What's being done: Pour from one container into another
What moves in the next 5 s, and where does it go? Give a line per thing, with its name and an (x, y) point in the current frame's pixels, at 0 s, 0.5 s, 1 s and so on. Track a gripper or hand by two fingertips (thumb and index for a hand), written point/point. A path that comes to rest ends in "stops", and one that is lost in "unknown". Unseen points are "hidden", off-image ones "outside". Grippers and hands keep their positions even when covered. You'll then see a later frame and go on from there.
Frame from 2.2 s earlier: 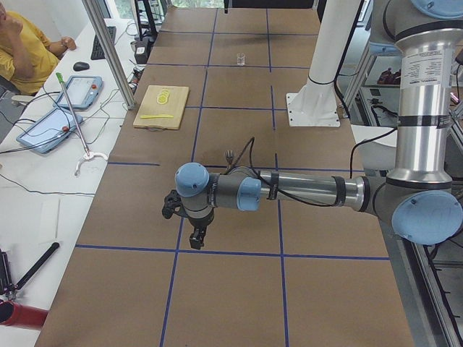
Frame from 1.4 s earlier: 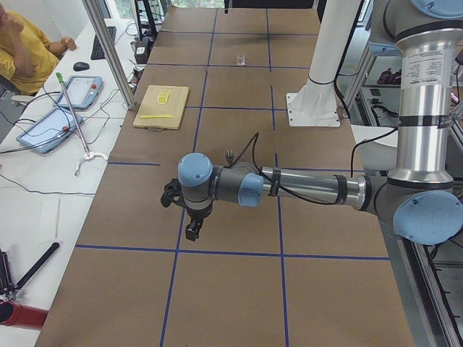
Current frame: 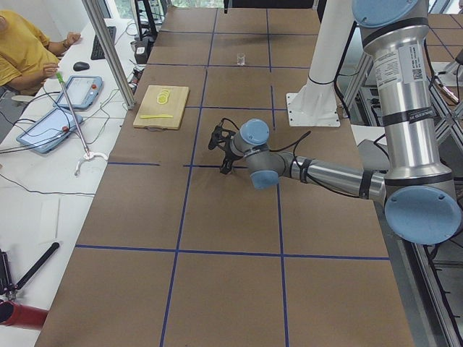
human hand on the right: (74, 38)/(80, 35) (69, 41)/(74, 38) (63, 45)/(68, 41) (58, 54)/(63, 51) (53, 64)/(58, 62) (48, 73)/(53, 72) stops
robot's left gripper: (222, 169)/(229, 150) (231, 161)/(235, 143) (235, 160)/(239, 143) (236, 164)/(238, 148) (236, 166)/(238, 150) (233, 169)/(235, 153) (232, 171)/(233, 156) (231, 170)/(233, 155) (227, 170)/(228, 155) stops

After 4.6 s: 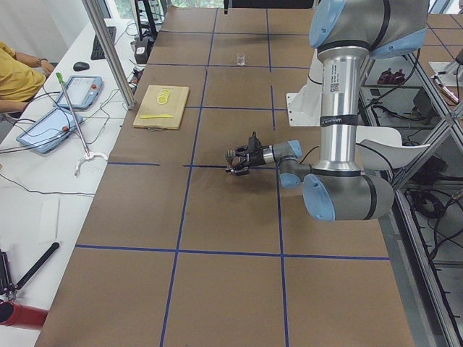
steel jigger: (230, 161) (230, 161) (230, 161) (229, 160) (229, 156) (230, 142) (230, 128) (231, 114) (231, 106) (231, 98) (231, 94)
reacher stick with green handle: (77, 123) (77, 123) (77, 123) (77, 123) (77, 123) (77, 123) (77, 123) (77, 123) (77, 123) (77, 123) (67, 109)
robot's left gripper: (226, 171)/(227, 157) (225, 169)/(226, 158) (225, 168)/(226, 159) (224, 165)/(224, 161) (223, 162)/(224, 158) (224, 155)/(224, 151) (224, 134)/(225, 131) (226, 118)/(227, 115) (228, 105)/(230, 103) (226, 100)/(228, 98) (226, 97)/(228, 95)
robot's right gripper: (226, 16)/(226, 10) (226, 16)/(226, 10) (226, 16)/(226, 10) (226, 16)/(226, 10) (226, 17)/(225, 11) (225, 17)/(224, 11) (225, 18)/(223, 14) (226, 24)/(224, 21) (228, 34)/(226, 32) (231, 38)/(229, 36) (236, 40)/(232, 38)

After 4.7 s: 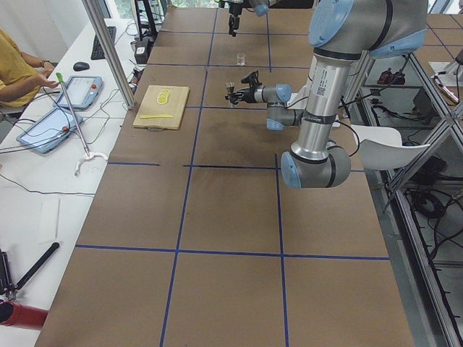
reacher stick with green handle: (77, 123) (60, 98) (44, 73) (40, 54) (40, 57) (42, 71) (51, 55) (59, 40) (64, 32) hidden hidden
human hand on the left: (56, 82)/(59, 84) (49, 74)/(52, 76) (41, 67)/(44, 70) (30, 76)/(35, 80) (25, 83)/(30, 87) (24, 88)/(26, 92) outside outside outside outside outside
human hand on the right: (48, 72)/(53, 72) (48, 70)/(52, 72) (47, 68)/(51, 72) (19, 68)/(23, 72) outside outside outside (60, 28)/(64, 31) (60, 28)/(64, 31) outside outside
robot's right gripper: (234, 38)/(230, 37) (237, 41)/(233, 39) (238, 44)/(234, 41) (240, 48)/(237, 43) (240, 53)/(239, 47) (240, 53)/(240, 46) (242, 54)/(241, 47) (239, 58)/(240, 51) (239, 61)/(239, 53) (239, 65)/(239, 56) (238, 65)/(239, 57)

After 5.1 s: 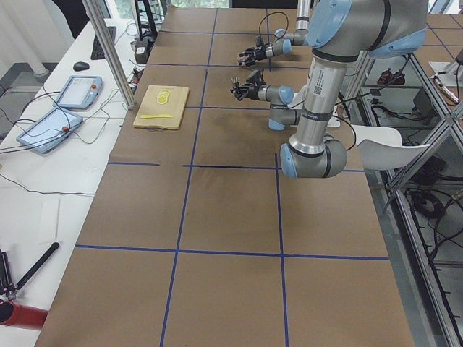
robot's right gripper: (238, 65)/(239, 57) (238, 65)/(238, 58) (237, 63)/(238, 59) (237, 61)/(237, 56) (237, 61)/(236, 56) (237, 66)/(236, 61) (236, 67)/(234, 62) (230, 67)/(229, 61) (228, 68)/(227, 61) (230, 68)/(228, 60) (232, 68)/(230, 59)

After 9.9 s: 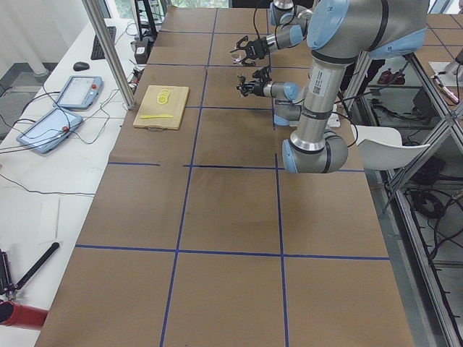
steel jigger: (242, 85) (240, 84) (238, 84) (236, 108) (234, 131) (232, 154) (230, 176) (229, 181) stops
small clear glass cup: (237, 58) (237, 54) (237, 50) (235, 49) (233, 48) stops
robot's left gripper: (237, 88)/(239, 86) (236, 87)/(238, 86) (232, 86)/(235, 84) (230, 102)/(232, 100) (228, 133)/(230, 130) (227, 159)/(228, 155) (224, 180)/(226, 176) (224, 187)/(225, 183) (224, 189)/(226, 185) (224, 188)/(226, 184) (224, 184)/(225, 180)
robot's right gripper: (233, 63)/(229, 54) (233, 59)/(231, 50) (233, 56)/(232, 49) (233, 54)/(232, 49) (229, 52)/(228, 46) stops

